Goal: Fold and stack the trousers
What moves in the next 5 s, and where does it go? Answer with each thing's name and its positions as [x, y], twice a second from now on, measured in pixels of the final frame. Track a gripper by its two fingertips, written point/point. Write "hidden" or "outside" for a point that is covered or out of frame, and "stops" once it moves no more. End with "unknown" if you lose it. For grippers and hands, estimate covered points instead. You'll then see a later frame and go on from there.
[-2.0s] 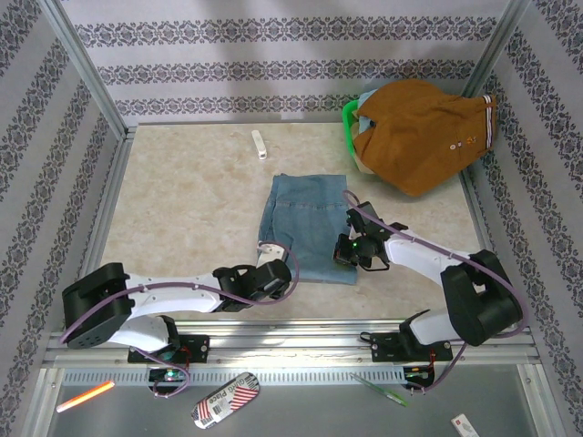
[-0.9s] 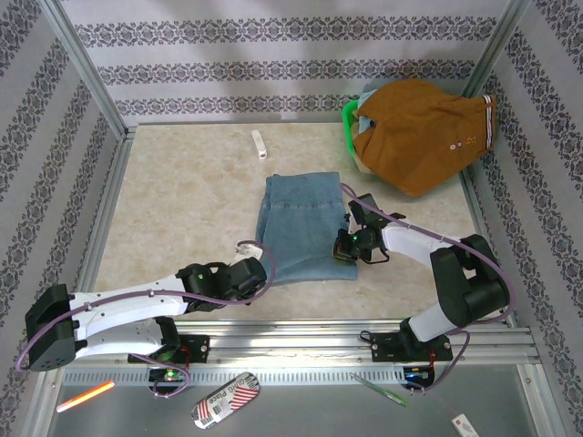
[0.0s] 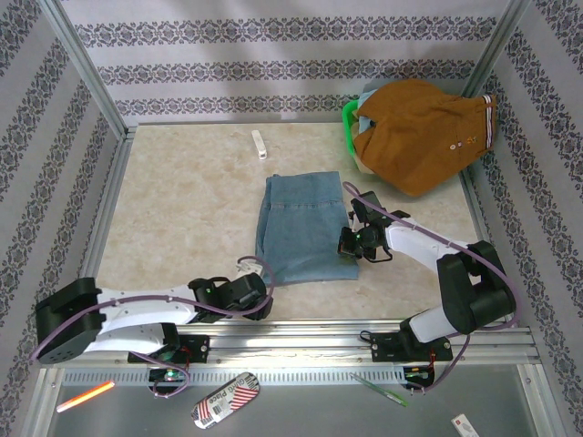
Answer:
folded blue denim trousers: [305, 229] [305, 229] [308, 228] [302, 236] [300, 239] [300, 239] [298, 244] [275, 246] [273, 246] [262, 243] [241, 239]
robot's left gripper: [245, 294]/[266, 302] [252, 289]/[262, 294] [269, 285]/[270, 285] [252, 290]/[252, 290] [229, 268]/[251, 277] [278, 219]/[280, 220] [276, 208]/[276, 208] [222, 243]/[222, 243] [222, 239]/[225, 238] [238, 245]/[242, 244] [190, 238]/[193, 236]
robot's right gripper: [341, 252]/[342, 252] [341, 252]/[342, 252] [344, 252]/[344, 252] [353, 252]/[354, 252] [346, 245]/[346, 245] [329, 262]/[330, 262] [333, 256]/[333, 256] [307, 219]/[308, 219] [315, 214]/[321, 215] [309, 265]/[321, 267] [269, 233]/[278, 234]

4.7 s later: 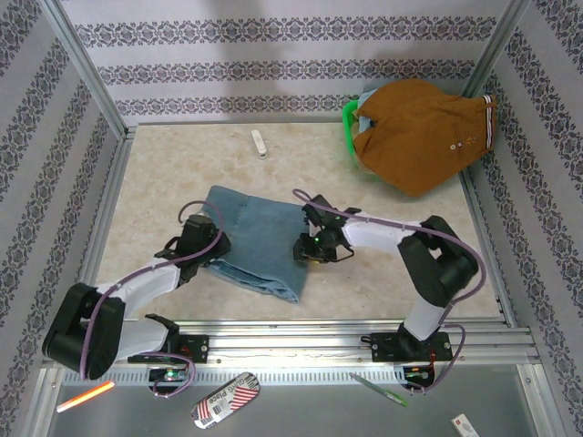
folded blue denim trousers: [256, 242] [227, 237] [216, 235] [201, 223] [186, 194] [183, 180] [183, 180] [181, 178] [178, 173] [175, 168] [168, 160]
robot's left gripper: [222, 241]/[225, 240] [182, 218]/[185, 215] [213, 258]/[238, 253] [195, 254]/[213, 243] [185, 225]/[200, 213] [178, 216]/[195, 202] [177, 231]/[191, 216] [161, 210]/[174, 195] [158, 210]/[170, 196] [208, 211]/[227, 204] [201, 188]/[216, 183]
robot's right gripper: [298, 258]/[309, 260] [262, 223]/[273, 224] [311, 228]/[326, 232] [322, 230]/[337, 235] [331, 230]/[347, 235] [335, 231]/[350, 236] [329, 224]/[344, 229] [335, 221]/[350, 228] [339, 222]/[354, 228] stops

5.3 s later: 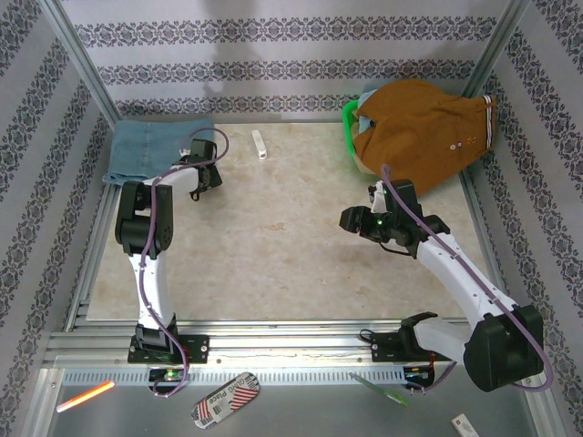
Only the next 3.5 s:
robot's left gripper: [196, 185]/[211, 179] [193, 189]/[213, 179] [158, 204]/[187, 190] [158, 220]/[191, 213] [171, 217]/[202, 217] [168, 201]/[200, 200] stops
robot's right gripper: [341, 221]/[354, 226] [342, 219]/[357, 224] [348, 195]/[378, 202] [347, 194]/[378, 185] [367, 207]/[401, 201] [380, 209]/[412, 209] [383, 196]/[415, 199] [383, 198]/[415, 201]

